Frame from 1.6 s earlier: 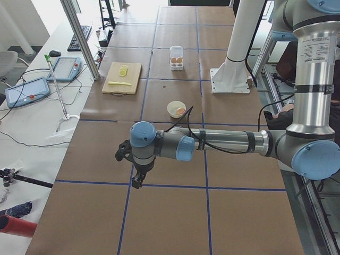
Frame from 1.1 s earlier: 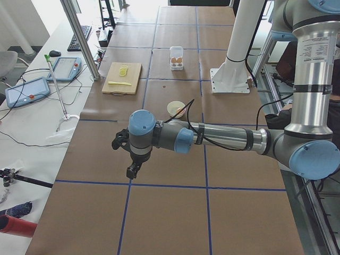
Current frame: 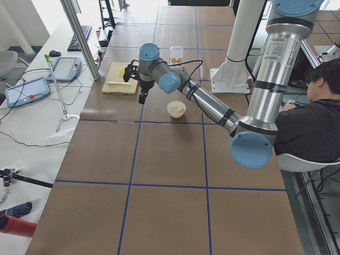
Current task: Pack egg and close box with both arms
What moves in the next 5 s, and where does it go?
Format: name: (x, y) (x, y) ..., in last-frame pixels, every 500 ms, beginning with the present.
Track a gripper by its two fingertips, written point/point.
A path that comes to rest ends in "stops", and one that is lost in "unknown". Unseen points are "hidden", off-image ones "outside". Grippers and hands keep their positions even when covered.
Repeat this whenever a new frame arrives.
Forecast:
robot's left gripper: (143, 104)/(148, 91) (166, 100)/(163, 89) (174, 104)/(170, 94) (176, 108)/(172, 99) (176, 110)/(173, 102) (178, 111)/(175, 104) (180, 112)/(177, 105) (181, 114)/(179, 107) stops

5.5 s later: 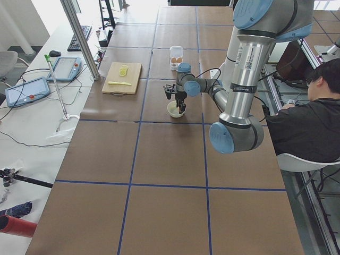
brown egg: (181, 110) (179, 104) (177, 97) (175, 80) (175, 68) (177, 65) (178, 62) (179, 61) (178, 62) (178, 63) hidden
robot's left gripper: (180, 114)/(178, 108) (180, 112)/(178, 106) (176, 104)/(173, 98) (175, 82)/(172, 75) (179, 69)/(176, 62) (183, 66)/(181, 59) (184, 63)/(182, 56) (181, 63)/(178, 56) (179, 65)/(177, 58) (180, 66)/(177, 55) (174, 64)/(171, 52)

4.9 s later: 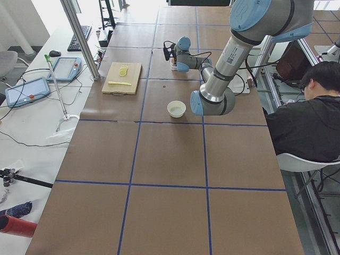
robot's left gripper: (175, 64)/(172, 53) (170, 65)/(168, 53) (160, 68)/(159, 56) (152, 76)/(153, 64) (147, 81)/(149, 69) (145, 83)/(147, 71) (145, 90)/(148, 78) (145, 103)/(151, 92) (133, 122)/(142, 111) (118, 151)/(132, 139) (124, 172)/(138, 159)
robot's right gripper: (169, 3)/outside (167, 8)/(167, 5) (167, 23)/(168, 21) (173, 40)/(173, 40) (178, 49)/(178, 49) (181, 60)/(181, 60) (180, 63)/(180, 62) (172, 48)/(173, 46) (160, 32)/(161, 27) (161, 14)/(159, 8) (167, 4)/outside

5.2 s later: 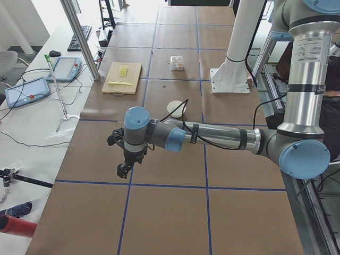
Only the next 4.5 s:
robot's left gripper: (125, 177)/(139, 163) (132, 184)/(144, 169) (140, 188)/(151, 172) (141, 187)/(152, 171) (140, 184)/(151, 167) (136, 180)/(145, 164) (134, 182)/(142, 164) stops
robot's right gripper: (167, 3)/outside (172, 6)/(170, 2) (175, 6)/(173, 3) (174, 6)/(173, 2) (173, 6)/(172, 2) stops

